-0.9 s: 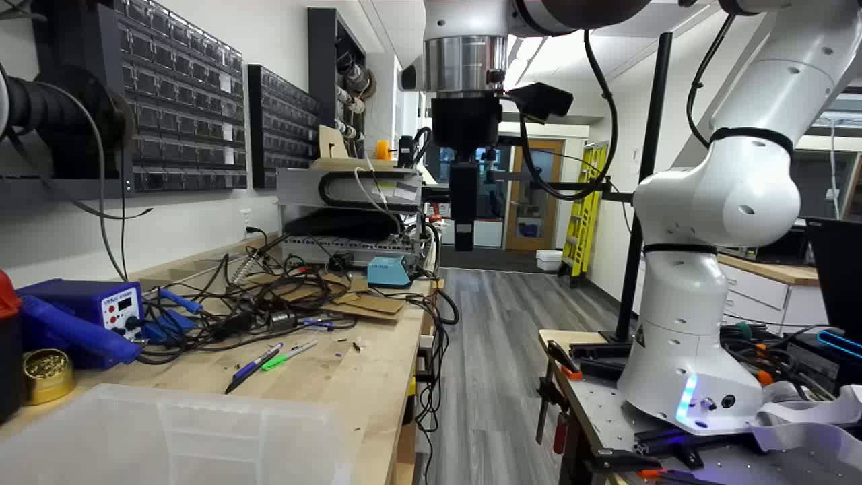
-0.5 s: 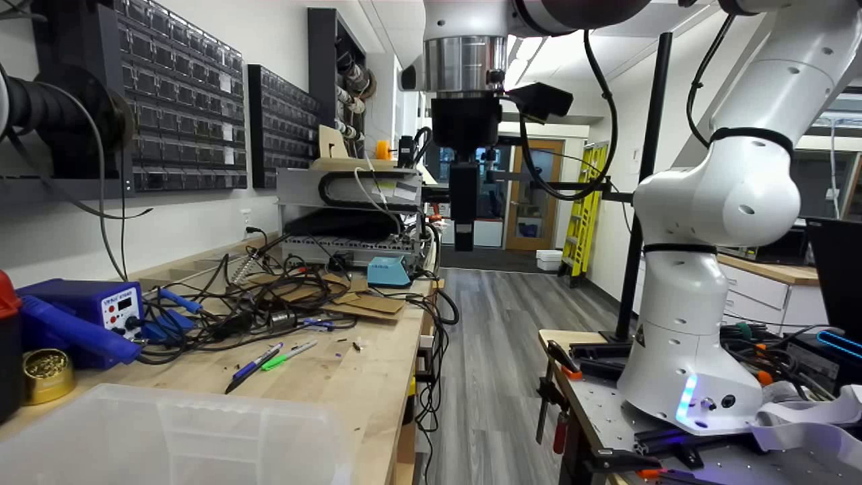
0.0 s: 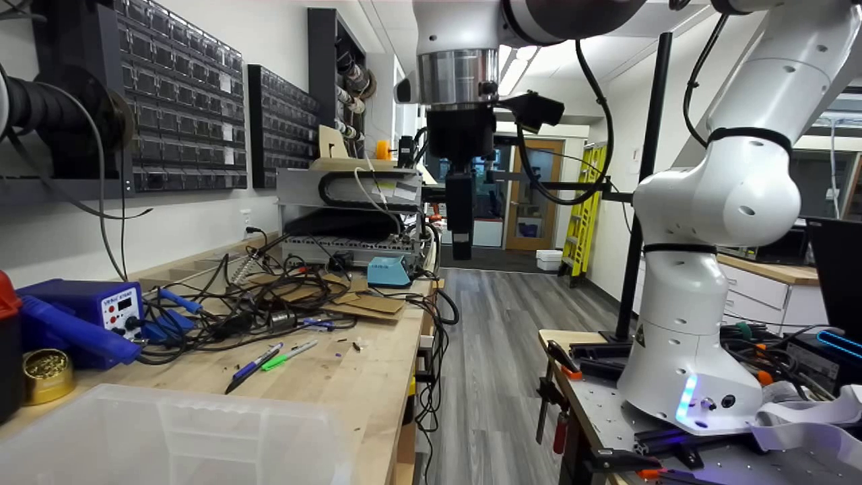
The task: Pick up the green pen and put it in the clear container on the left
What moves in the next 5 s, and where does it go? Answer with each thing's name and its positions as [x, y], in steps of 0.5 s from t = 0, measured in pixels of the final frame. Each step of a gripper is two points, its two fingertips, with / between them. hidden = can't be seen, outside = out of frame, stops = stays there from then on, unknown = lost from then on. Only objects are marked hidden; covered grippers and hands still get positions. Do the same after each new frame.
gripper: [462, 231]/[460, 256] [431, 255]/[414, 284] [383, 270]/[349, 299] [361, 268]/[318, 291] [358, 276]/[311, 294] [357, 276]/[310, 295] [350, 300]/[303, 314] [343, 306]/[300, 312] [330, 316]/[291, 315] [324, 331]/[288, 325] [326, 337]/[293, 329]

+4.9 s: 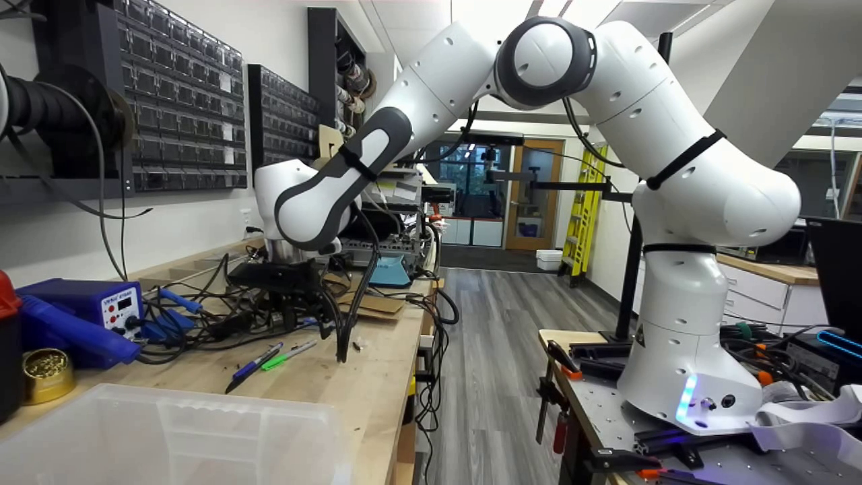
green pen: [288, 356] [288, 356] [285, 355] [278, 350] [268, 330] [247, 313] [218, 319] [190, 329] [168, 347] [169, 378] hidden
gripper: [326, 335]/[293, 328] [323, 347]/[295, 340] [309, 346]/[296, 342] [303, 342]/[300, 340] [292, 322]/[288, 320] [271, 305]/[265, 303] [236, 307]/[228, 306] [197, 317]/[186, 317] [158, 334]/[145, 334] [141, 365]/[126, 366] [160, 401]/[140, 406]

